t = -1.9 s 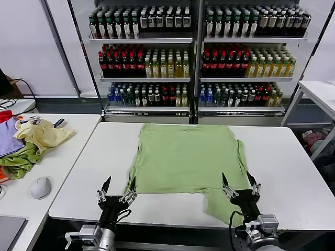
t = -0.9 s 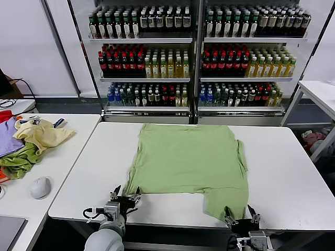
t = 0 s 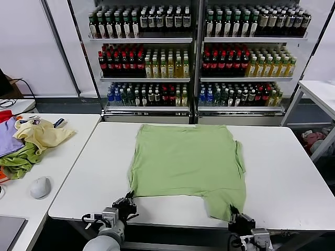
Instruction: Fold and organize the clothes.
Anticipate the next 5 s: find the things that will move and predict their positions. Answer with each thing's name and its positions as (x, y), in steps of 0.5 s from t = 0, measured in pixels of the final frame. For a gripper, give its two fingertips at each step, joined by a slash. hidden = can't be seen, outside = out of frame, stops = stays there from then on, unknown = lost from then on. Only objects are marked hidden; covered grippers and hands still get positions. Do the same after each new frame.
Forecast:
light green shirt: (191, 165) (189, 159) (188, 153) (187, 149) (186, 149) (186, 149) (187, 150) (187, 150) (188, 154) (188, 165) (186, 176)
robot's left gripper: (132, 192)/(133, 192) (130, 179)/(131, 179) (130, 171)/(131, 171) (130, 163)/(131, 163) (129, 160)/(136, 162) (123, 162)/(141, 166) (126, 165)/(141, 167) (131, 167)/(136, 168) (133, 170)/(134, 170) (127, 187)/(128, 187) (116, 199)/(123, 200)
robot's right gripper: (233, 201)/(231, 201) (236, 179)/(234, 179) (230, 159)/(228, 159) (224, 147)/(223, 147) (222, 144)/(217, 145) (239, 154)/(223, 157) (239, 165)/(225, 166) (236, 170)/(233, 170) (238, 175)/(236, 175) (242, 189)/(240, 189) (247, 187)/(237, 188)

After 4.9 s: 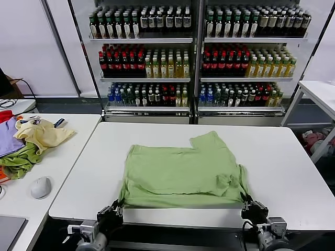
light green shirt: (186, 176) (186, 176) (186, 176) (186, 176) (185, 176) (183, 176) (183, 176) (182, 177) (183, 182) (184, 186) (184, 186)
robot's left gripper: (120, 200)/(124, 200) (107, 183)/(125, 185) (113, 159)/(132, 160) (121, 146)/(138, 147) (126, 146)/(143, 148) (132, 150)/(140, 151) (134, 151)/(135, 151) (131, 151)/(132, 151) (128, 164)/(129, 164) (125, 173)/(130, 173) (119, 178)/(136, 177)
robot's right gripper: (245, 191)/(239, 192) (247, 166)/(229, 168) (234, 141)/(216, 143) (229, 131)/(212, 132) (222, 137)/(207, 138) (216, 143)/(209, 143) (213, 140)/(211, 140) (219, 139)/(218, 139) (233, 158)/(231, 158) (238, 168)/(231, 168) (248, 172)/(230, 171)

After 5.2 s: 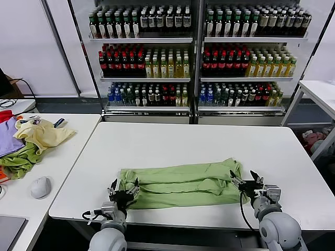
light green shirt: (184, 186) (181, 185) (161, 185) (162, 183) (163, 182) (164, 180) (164, 182) (164, 182) (164, 182) (163, 182) (155, 178)
robot's left gripper: (117, 181)/(137, 180) (118, 188)/(130, 186) (107, 184)/(109, 184) (88, 160)/(89, 160) (142, 158)/(144, 158) (176, 161)/(181, 161) (175, 163)/(191, 161) (136, 170)/(155, 168) (130, 178)/(144, 178) (139, 180)/(141, 180) (118, 167)/(119, 167)

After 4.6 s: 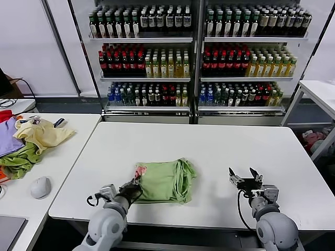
light green shirt: (163, 182) (153, 177) (142, 171) (132, 166) (142, 167) (152, 168) (163, 167) (173, 158) (182, 152) (186, 151) (187, 151)
robot's left gripper: (139, 179)/(140, 179) (108, 164)/(109, 163) (89, 141)/(90, 140) (151, 156)/(152, 156) (181, 154)/(188, 154) (138, 144)/(157, 142) (104, 153)/(125, 149) (102, 157)/(124, 154) (107, 159)/(129, 157) (112, 161)/(134, 159) (111, 162)/(133, 160)
robot's right gripper: (249, 169)/(229, 169) (247, 168)/(227, 168) (244, 167)/(224, 167) (248, 163)/(228, 164) (246, 160)/(226, 160) (212, 158)/(193, 160) (191, 165)/(173, 167) (192, 161)/(185, 162) (205, 140)/(199, 143) (223, 135)/(207, 140) (239, 150)/(218, 152)

